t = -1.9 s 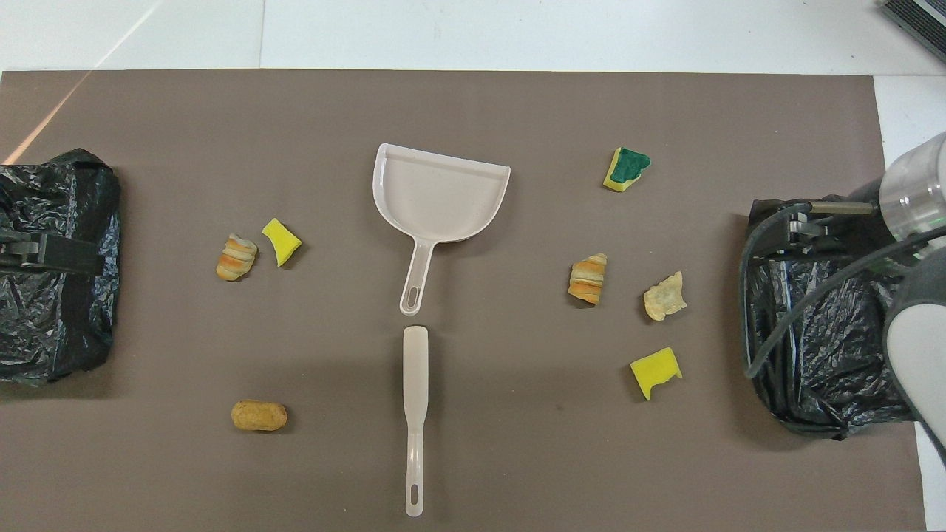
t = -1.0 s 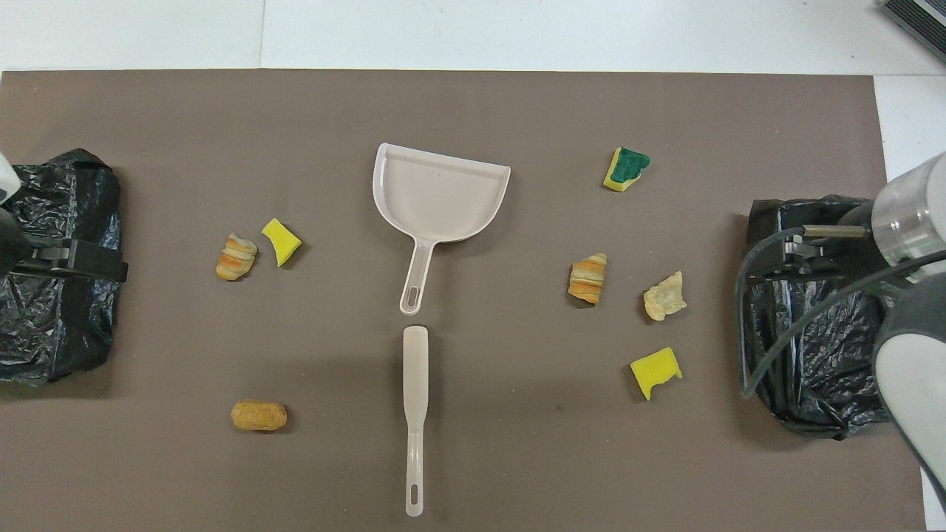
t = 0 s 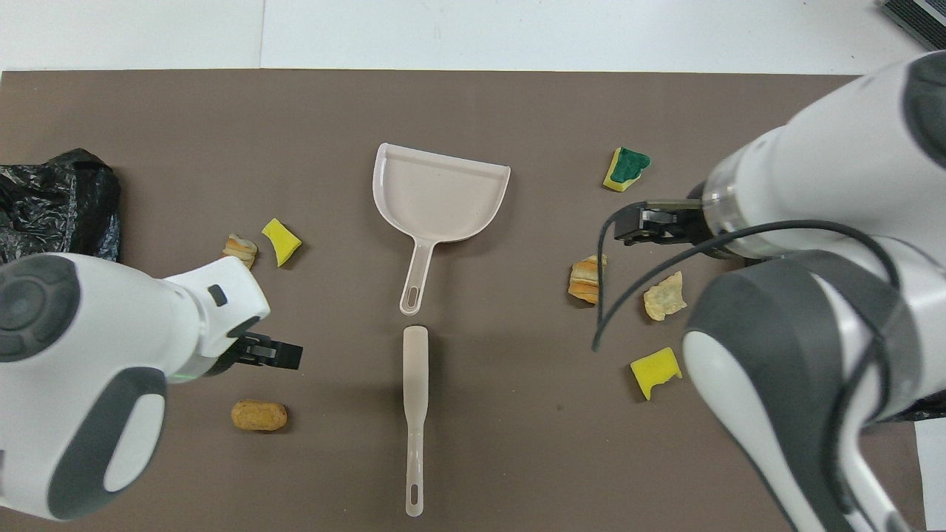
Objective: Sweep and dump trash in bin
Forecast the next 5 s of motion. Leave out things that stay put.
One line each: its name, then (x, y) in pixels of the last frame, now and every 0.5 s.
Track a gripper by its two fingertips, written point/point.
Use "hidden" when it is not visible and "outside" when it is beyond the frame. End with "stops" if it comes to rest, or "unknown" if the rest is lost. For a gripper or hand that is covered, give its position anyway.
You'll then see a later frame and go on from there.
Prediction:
beige dustpan: (439, 208) (439, 208) (439, 208) (439, 208) (434, 207) (441, 198) (454, 216) (479, 239) (499, 252) (500, 261) (485, 270)
beige hand brush: (415, 415) (415, 415) (415, 415) (415, 415) (413, 415) (405, 412) (395, 403) (393, 393) (393, 390) (387, 392) (343, 359)
robot's left gripper: (289, 353)/(224, 341) (413, 417)/(357, 405) (448, 448)/(395, 438) (438, 444)/(403, 438) (421, 445)/(404, 443) (409, 437)/(394, 437) (402, 427)/(386, 427) (400, 419)/(384, 420) (404, 411)/(371, 413) (395, 414)/(380, 415) (368, 390)/(353, 393)
robot's right gripper: (702, 242)/(626, 236) (546, 235)/(485, 227) (467, 251)/(411, 241) (449, 260)/(395, 253) (433, 258)/(413, 256) (447, 241)/(429, 240) (487, 266)/(468, 274) (539, 266)/(528, 283) (575, 245)/(571, 265) (572, 255)/(571, 275) (563, 255)/(562, 275)

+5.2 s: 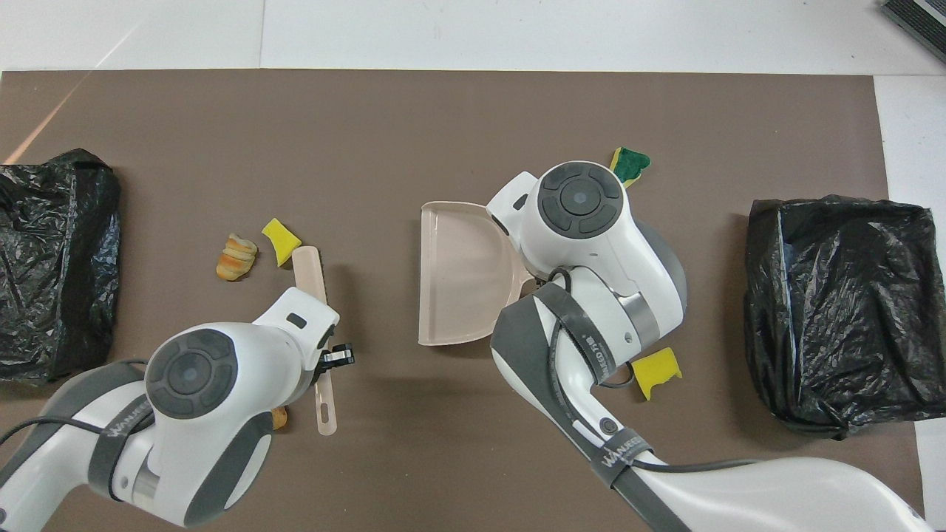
beige dustpan: (476, 273) (453, 262) (448, 247) (436, 244) (427, 243) (430, 242) (433, 246) (445, 260) (458, 271) (453, 277) (451, 276)
beige hand brush: (315, 335) (238, 285) (191, 262) (213, 273) (301, 278) (357, 295) (349, 319) (296, 381) (273, 428) (292, 421) (330, 378)
striped croissant piece: (236, 259) (236, 259) (236, 259) (259, 254) (328, 253) (396, 258) (430, 257) (445, 269) (461, 278) (456, 284) (455, 283)
small yellow sponge piece: (281, 241) (281, 241) (281, 241) (297, 240) (362, 242) (414, 236) (418, 224) (428, 235) (442, 246) stops
brown oval nugget: (259, 415) (259, 415) (259, 415) (259, 415) (259, 415) hidden hidden (259, 415) hidden hidden (356, 319)
robot's left gripper: (332, 360)/(317, 364) (250, 313)/(234, 315) (187, 281)/(171, 282) (201, 299)/(186, 300) (304, 298)/(290, 299) (390, 323)/(376, 323) (361, 331)/(346, 336) (309, 387)/(296, 399) (282, 447)/(273, 463) (313, 440)/(303, 453) (349, 396)/(335, 405)
robot's right gripper: (546, 260)/(546, 279) (515, 253)/(514, 272) (512, 237)/(511, 256) (495, 233)/(494, 252) (487, 236)/(486, 254) (489, 236)/(487, 255) (492, 236)/(491, 255) (507, 245)/(508, 264) (526, 242)/(529, 261) (519, 253)/(522, 271) (519, 256)/(521, 275)

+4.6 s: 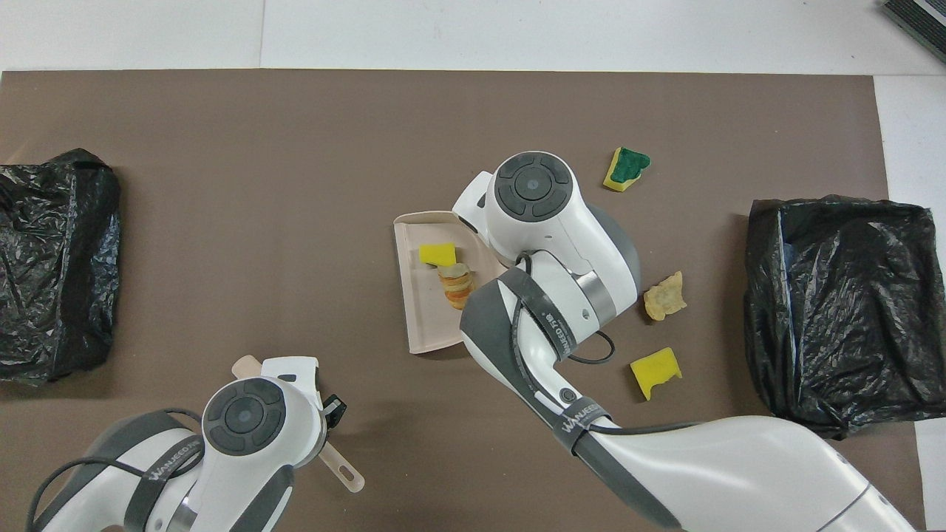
beige dustpan: (452, 278) (451, 275) (451, 275) (463, 263) (505, 254) (603, 244) (763, 244) (846, 281) (904, 322) (895, 329) (908, 327)
beige hand brush: (296, 420) (340, 366) (399, 329) (406, 319) (366, 315) (371, 385) (397, 417) (408, 419) (415, 417) stops
striped croissant piece: (455, 285) (455, 282) (466, 282) (480, 275) (526, 266) (627, 256) (782, 260) (870, 291) (933, 325) (916, 327) (844, 318)
small yellow sponge piece: (438, 254) (439, 250) (448, 248) (469, 234) (517, 221) (617, 206) (776, 203) (861, 236) (917, 275) (890, 282) (847, 276)
brown oval nugget: hidden (356, 319) (435, 282) (443, 267) (484, 257) (584, 249) (748, 248) (838, 284) (887, 324) (820, 344) (807, 348)
robot's left gripper: (320, 432)/(309, 444) (357, 384)/(344, 392) (409, 351)/(395, 354) (432, 339)/(418, 341) (377, 333)/(362, 335) (379, 406)/(362, 408) (412, 442)/(396, 444) (422, 424)/(378, 432) (375, 347)/(317, 359) (269, 279)/(206, 283) (168, 271)/(93, 267)
robot's right gripper: (518, 254)/(521, 273) (517, 257)/(518, 275) (517, 259)/(518, 277) (519, 259)/(520, 277) (573, 242)/(573, 262) (683, 228)/(685, 248) (851, 232)/(854, 253) outside outside outside outside

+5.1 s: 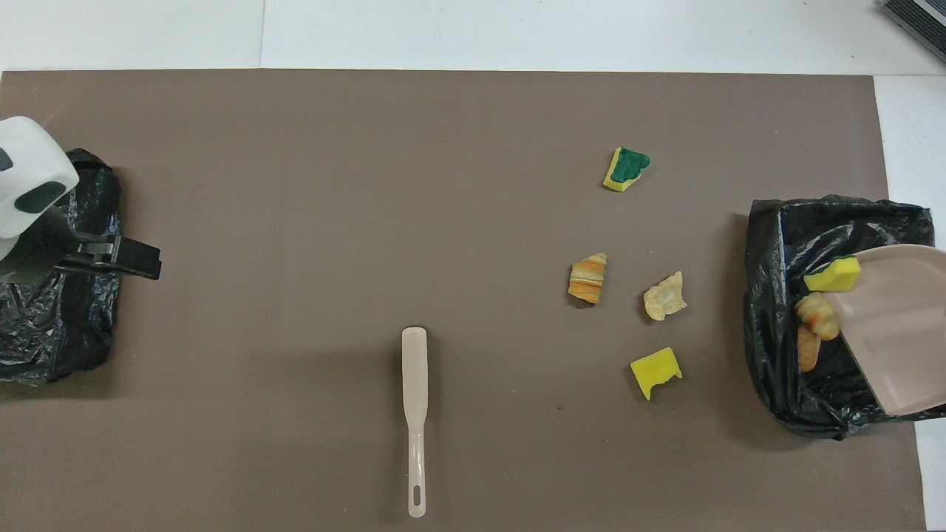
beige dustpan: (913, 327) (927, 328) (937, 334) (927, 330) (893, 300) (821, 258) (702, 194) (595, 149) (500, 159) (447, 184) (422, 200)
small yellow sponge piece: (834, 275) (864, 282) (847, 303) (841, 307) hidden hidden hidden (841, 307) stops
robot's left gripper: (152, 268)/(73, 264) (97, 258)/(14, 253) (108, 259)/(27, 254) stops
robot's right gripper: outside outside outside outside outside (927, 280)/(914, 302) (769, 248)/(749, 263) (629, 194)/(609, 202) (498, 218)/(478, 217) (450, 238)/(430, 238) (430, 254)/(411, 254)

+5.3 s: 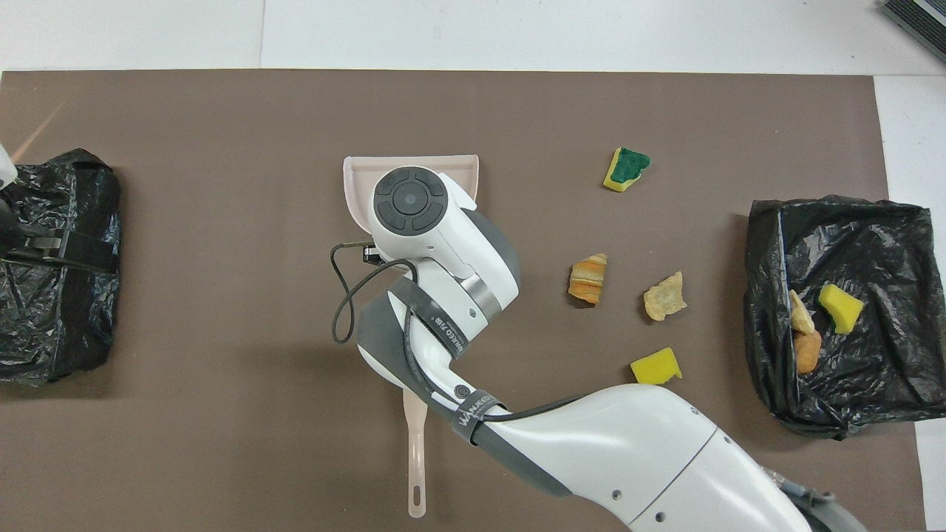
beige hand brush: (415, 417) (415, 417) (415, 417) (415, 417) (415, 417) (415, 417) (415, 417) (418, 413) (446, 395) (512, 374) (581, 386)
robot's left gripper: (107, 262)/(27, 257) (107, 262)/(27, 256) (111, 263)/(31, 256) (141, 252)/(65, 243) (187, 243)/(118, 233) (286, 226)/(224, 214) (393, 253)/(337, 242) (428, 289)/(373, 283) (425, 293)/(380, 290) (431, 299)/(393, 296) (404, 287)/(386, 284)
robot's right gripper: (423, 261)/(404, 261) (422, 265)/(397, 265) (419, 256)/(379, 256) (425, 336)/(364, 338) (442, 433)/(382, 436) (455, 490)/(399, 495) (443, 474)/(402, 477) (431, 472)/(415, 473) (442, 449)/(426, 449) (524, 437)/(507, 436) (586, 443)/(568, 439)

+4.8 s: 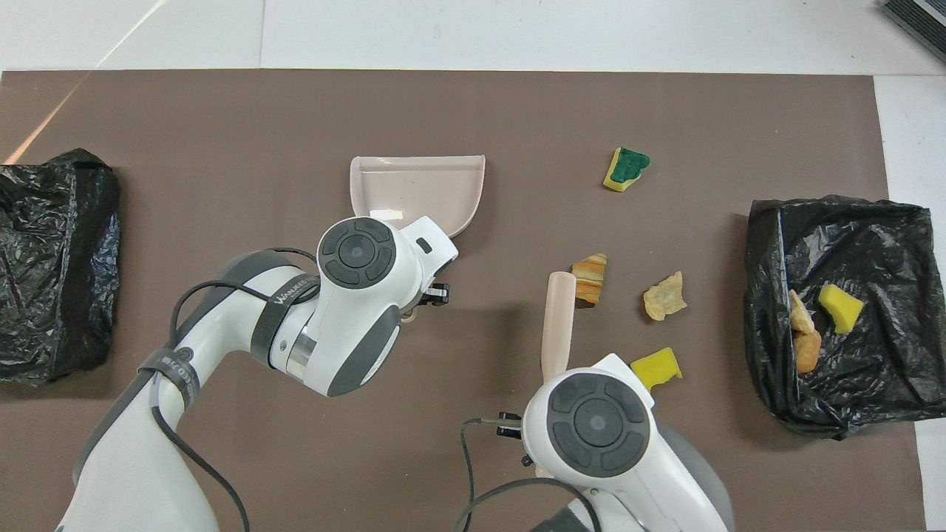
beige dustpan: (415, 208) (392, 193) (398, 194) (402, 196) (402, 197) (406, 199) (387, 188) (379, 206) (412, 245) (446, 281) (448, 284)
beige hand brush: (554, 371) (609, 403) (646, 426) (656, 435) (660, 435) (655, 395) (622, 335) (632, 321) (685, 293) (691, 296) (637, 304)
striped croissant piece: (587, 278) (587, 278) (587, 278) (587, 278) (587, 278) (587, 278) (575, 274) (568, 273) stops
pale pastry scrap: (665, 297) (665, 297) (665, 297) (665, 297) (665, 297) (665, 296) (654, 261) (646, 256) (646, 256) (637, 256) (606, 257)
notched yellow sponge piece: (655, 371) (655, 371) (655, 371) (655, 371) (655, 371) (651, 344) (613, 285) (600, 283) (603, 287) (600, 288) (591, 294)
robot's left gripper: (418, 297)/(400, 295) (383, 271)/(365, 268) (383, 277)/(365, 273) (401, 274)/(364, 265) (399, 272)/(368, 265) (388, 277)/(370, 272) (350, 262)/(333, 254) (308, 270)/(293, 257) (329, 292)/(320, 274) (364, 321)/(357, 303) (365, 321)/(358, 303)
robot's right gripper: (554, 435)/(536, 432) (610, 463)/(593, 459) (642, 494)/(624, 488) (649, 507)/(632, 500) (648, 499)/(631, 490) (638, 455)/(623, 446) (602, 382)/(588, 374) (629, 387)/(612, 383) (711, 350)/(694, 352) (729, 360)/(714, 363) (654, 369)/(640, 374)

